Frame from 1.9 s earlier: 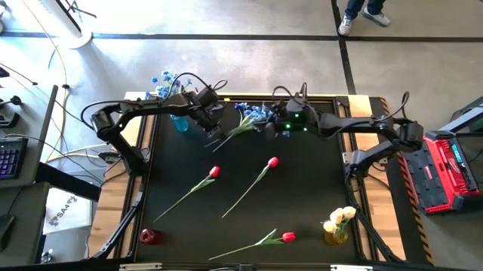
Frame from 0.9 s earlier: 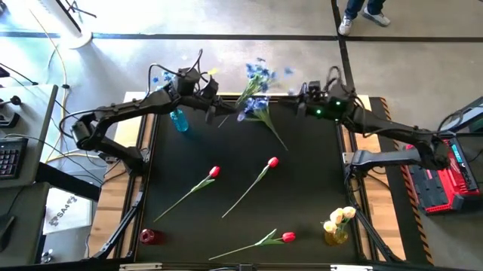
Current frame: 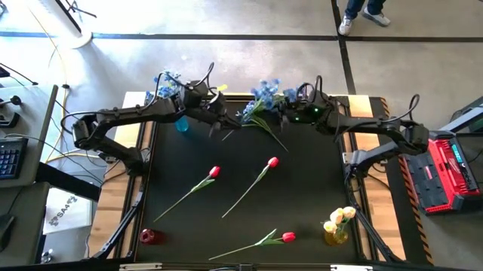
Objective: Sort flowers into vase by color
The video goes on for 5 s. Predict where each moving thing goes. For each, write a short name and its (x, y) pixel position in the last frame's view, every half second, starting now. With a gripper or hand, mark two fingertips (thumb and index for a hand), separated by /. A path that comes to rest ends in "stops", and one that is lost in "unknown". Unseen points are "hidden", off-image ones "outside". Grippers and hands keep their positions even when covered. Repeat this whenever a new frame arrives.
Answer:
blue flower sprig: (258, 104) (257, 113) (258, 114) (257, 116) (252, 111) (242, 102) (235, 95) (233, 89) (218, 81) (188, 85) (167, 91)
left gripper: (239, 129)/(242, 123) (241, 135)/(244, 129) (247, 132)/(249, 124) (254, 131)/(256, 125) (247, 123)/(248, 120) (237, 116)/(238, 113) (232, 111)/(232, 108) (228, 104)/(229, 101) (213, 97)/(212, 94) (186, 101)/(184, 98) (170, 106)/(167, 103)
right gripper: (263, 112)/(263, 108) (258, 117)/(258, 114) (258, 119)/(258, 115) (257, 120)/(257, 116) (255, 122)/(256, 114) (255, 117)/(255, 109) (254, 114)/(255, 107) (256, 115)/(257, 107) (261, 114)/(263, 106) (263, 109)/(265, 102) (264, 109)/(267, 101)
hand on the left: outside outside outside outside outside outside outside (170, 8)/(178, 15) (244, 6)/(248, 12) outside outside

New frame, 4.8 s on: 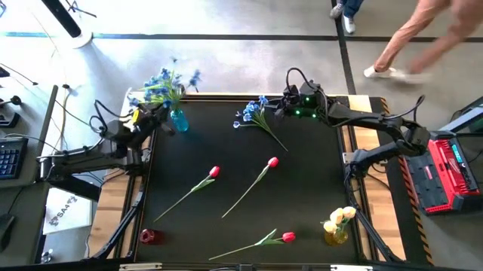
blue flower sprig: (168, 90) (165, 91) (163, 91) (163, 93) (165, 95) (170, 99) (172, 101) (175, 104) (178, 107) (181, 108) (185, 110)
blue glass vase: (179, 121) (178, 121) (178, 122) (178, 122) (178, 123) (178, 124) (179, 126) (181, 127) (184, 129) stops
blue flower sprig: (169, 94) (168, 94) (167, 94) (168, 95) (170, 96) (172, 98) (174, 100) (177, 102) (180, 105) stops
left gripper: (171, 106)/(168, 104) (168, 105)/(165, 103) (166, 103)/(163, 102) (166, 103)/(163, 102) (169, 107)/(166, 105) (171, 112)/(168, 110) (174, 115)/(171, 113) (176, 117)/(173, 115) (178, 119)/(175, 117) stops
right gripper: (263, 108)/(266, 101) (264, 109)/(267, 101) (264, 110)/(267, 102) (264, 110)/(267, 102) (264, 110)/(267, 103) (264, 111)/(267, 104) (263, 118)/(266, 111) stops

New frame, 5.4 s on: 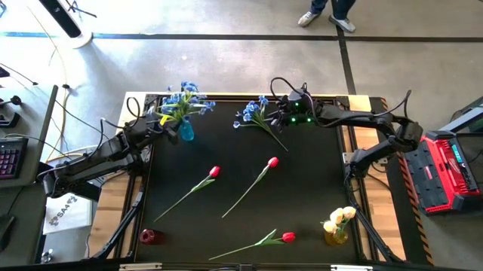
blue flower sprig: (260, 120) (260, 120) (260, 120) (260, 120) (260, 120) (258, 123) (253, 122) (246, 119) (244, 122) (246, 128) (246, 128)
left gripper: (182, 121)/(179, 119) (183, 124)/(178, 118) (182, 125)/(175, 118) (181, 131)/(176, 123) (177, 143)/(176, 134) (174, 149)/(174, 140) (178, 153)/(179, 145) (183, 158)/(185, 150) (194, 166)/(196, 158) (208, 176)/(211, 168) (213, 178)/(216, 169)
right gripper: (263, 121)/(266, 114) (263, 123)/(265, 116) (267, 129)/(267, 122) (272, 137)/(269, 130) (273, 141)/(269, 136) (270, 139)/(267, 135) (265, 137)/(263, 134) (259, 135)/(258, 132) (258, 138)/(258, 135) (262, 144)/(261, 141) (258, 148)/(258, 145)

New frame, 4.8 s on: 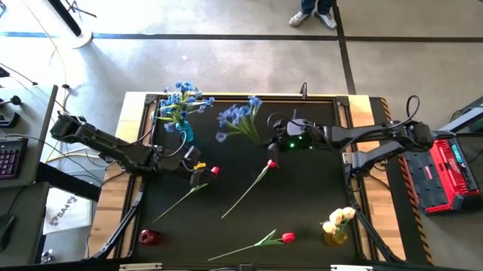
blue flower sprig: (246, 126) (245, 129) (238, 140) (231, 151) (228, 152) (225, 140) (190, 124) (172, 117) (162, 114) (161, 114) (164, 118)
left gripper: (212, 179)/(215, 171) (215, 175)/(217, 166) (220, 173)/(221, 164) (225, 170)/(225, 161) (231, 163)/(229, 158) (227, 153)/(225, 149) (197, 132)/(194, 130) (179, 126)/(176, 125) (169, 125)/(166, 123) (169, 125)/(166, 123) (171, 128)/(168, 127)
right gripper: (260, 145)/(260, 142) (256, 152)/(256, 149) (251, 161)/(250, 158) (246, 169)/(245, 166) (243, 170)/(242, 167) (242, 159)/(243, 152) (247, 149)/(250, 141) (249, 142)/(253, 133) (250, 136)/(254, 128) stops

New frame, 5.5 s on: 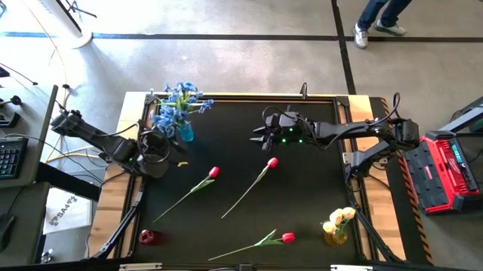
right gripper: (249, 139)/(253, 131) (231, 138)/(234, 127) (214, 138)/(215, 123) (197, 136)/(199, 120) (187, 132)/(189, 118) (189, 133)/(191, 118) (189, 135)/(190, 120) (189, 134)/(190, 122) (190, 134)/(191, 123) (190, 134)/(191, 123) (197, 132)/(198, 120)

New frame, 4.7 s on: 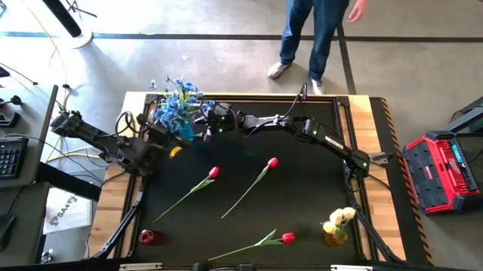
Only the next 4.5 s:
blue flower sprig: (171, 115) (172, 117) (174, 113) (162, 94) (166, 100) (180, 114) (180, 107) (182, 105) (178, 107) (178, 105)
left gripper: (175, 127)/(172, 126) (176, 127)/(173, 126) (178, 123)/(175, 122) (171, 108)/(168, 106) (173, 112)/(170, 110) (181, 125)/(178, 123) (183, 119)/(180, 117) (184, 117)/(181, 116) (184, 118)/(180, 117) (182, 115)/(179, 113)
right gripper: (191, 135)/(192, 121) (201, 130)/(203, 119) (205, 132)/(206, 121) (211, 126)/(212, 115) (211, 124)/(213, 113) (208, 124)/(211, 114) (222, 114)/(223, 106) (223, 117)/(224, 108) (225, 119)/(225, 110) (226, 120)/(226, 111)

